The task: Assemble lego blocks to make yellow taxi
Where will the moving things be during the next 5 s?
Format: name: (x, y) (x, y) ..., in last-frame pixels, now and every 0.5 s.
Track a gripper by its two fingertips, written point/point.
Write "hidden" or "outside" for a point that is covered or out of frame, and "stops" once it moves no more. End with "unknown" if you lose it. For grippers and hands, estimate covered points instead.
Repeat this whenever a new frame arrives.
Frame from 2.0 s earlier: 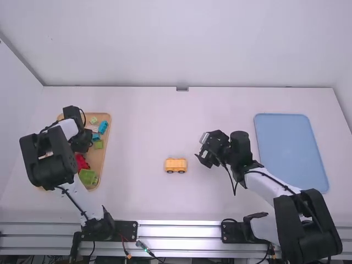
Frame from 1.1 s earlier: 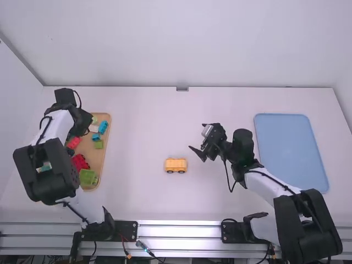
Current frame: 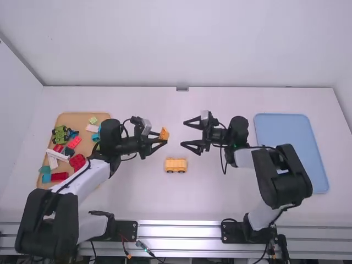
yellow lego brick: (164, 135) (168, 140) (168, 140) (167, 140) (166, 143) (164, 147) hidden hidden hidden hidden hidden
robot's left gripper: (164, 136)/(166, 141) (168, 141)/(170, 146) (169, 141)/(171, 146) (169, 138)/(172, 151) (160, 136)/(171, 147) (129, 130)/(144, 138) (95, 128)/(110, 139) stops
robot's right gripper: (181, 143)/(184, 124) (170, 147)/(167, 132) (169, 144)/(168, 136) (168, 142)/(168, 138) (173, 133)/(175, 130) (171, 141)/(174, 137) (154, 151)/(156, 146) (154, 161)/(155, 156) (150, 163)/(150, 158) (149, 163)/(149, 156) (149, 168)/(150, 152)

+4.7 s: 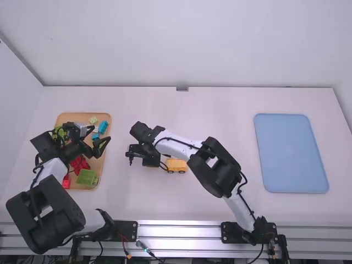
robot's left gripper: (95, 127)/(110, 137) (95, 126)/(110, 137) (96, 126)/(110, 137) (121, 125)/(132, 142) (150, 143)/(153, 164) (152, 147)/(151, 169) (152, 153)/(152, 169) (152, 155)/(152, 169) (149, 154)/(149, 170) (150, 158)/(150, 166) (150, 159)/(150, 165)
robot's right gripper: (150, 165)/(150, 156) (149, 170)/(151, 149) (161, 144)/(168, 123) (175, 147)/(184, 126) (184, 164)/(188, 142) (184, 168)/(187, 145) (183, 172)/(185, 149) stops

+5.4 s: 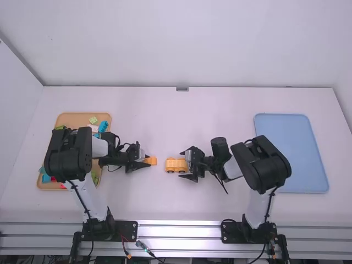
yellow lego brick: (150, 161) (150, 161) (150, 161) (151, 159) (156, 158) (163, 158) (171, 157) (172, 157) (173, 157) (177, 160) (177, 160)
robot's left gripper: (150, 159)/(151, 165) (151, 159)/(151, 165) (151, 159)/(151, 165) (151, 157)/(152, 163) (152, 151)/(153, 158) (168, 153)/(167, 159) (171, 154)/(171, 161) (173, 153)/(173, 159) (174, 155)/(174, 161) (178, 155)/(177, 162) (177, 157)/(177, 163)
robot's right gripper: (179, 175)/(180, 154) (177, 171)/(179, 155) (177, 172)/(178, 154) (174, 172)/(173, 156) (172, 168)/(172, 156) (174, 170)/(175, 154) (179, 168)/(181, 153) (178, 168)/(179, 156) stops

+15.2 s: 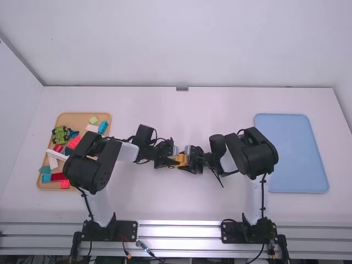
yellow lego brick: (178, 158) (177, 158) (177, 158) (179, 153) (181, 149) (215, 144) (258, 140) (283, 137) hidden hidden hidden
yellow lego car base with wheels: (177, 161) (177, 161) (177, 161) (179, 157) (181, 153) (215, 148) (258, 144) (283, 141) hidden hidden hidden
robot's left gripper: (179, 156)/(179, 163) (177, 152)/(177, 163) (160, 133)/(165, 154) (145, 135)/(151, 156) (146, 138)/(152, 159) (145, 137)/(152, 158) (143, 132)/(151, 152) (143, 132)/(151, 152) (142, 128)/(151, 147) (145, 123)/(158, 138) (139, 123)/(158, 137)
robot's right gripper: (179, 167)/(180, 154) (178, 167)/(180, 155) (178, 167)/(180, 155) (172, 168)/(173, 153) (174, 159)/(175, 148) (219, 129)/(228, 122) (272, 137)/(285, 135) (274, 141)/(290, 142) (271, 140)/(293, 144) (259, 133)/(283, 133) (225, 134)/(247, 126)

